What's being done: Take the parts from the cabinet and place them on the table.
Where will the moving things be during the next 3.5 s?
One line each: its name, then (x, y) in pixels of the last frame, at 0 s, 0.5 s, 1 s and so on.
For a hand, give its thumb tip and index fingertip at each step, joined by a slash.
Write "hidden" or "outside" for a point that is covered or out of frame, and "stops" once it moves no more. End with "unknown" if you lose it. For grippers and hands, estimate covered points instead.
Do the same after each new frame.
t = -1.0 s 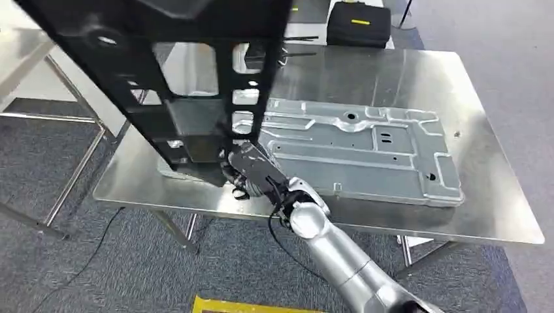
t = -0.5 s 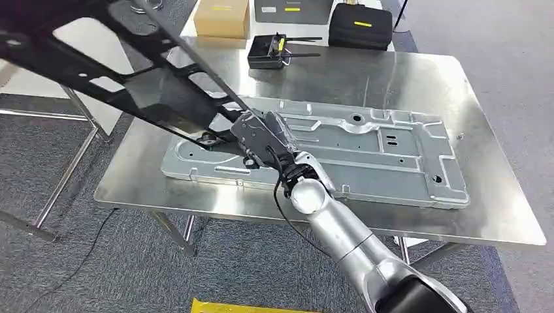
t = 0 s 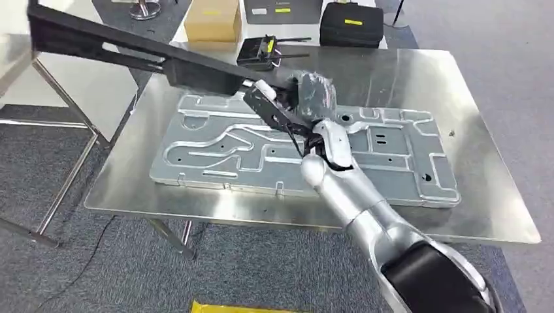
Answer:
black plastic panel with cutouts: (168, 63) (239, 88) (263, 106) (264, 114) (260, 112) (257, 106) (254, 100) (253, 96)
right robot hand: (290, 96)/(301, 76) (326, 102)/(333, 80) (340, 111)/(349, 85) (343, 115)/(353, 78) (344, 117)/(355, 86) (346, 119)/(355, 95) (347, 121)/(354, 103) (348, 122)/(353, 108)

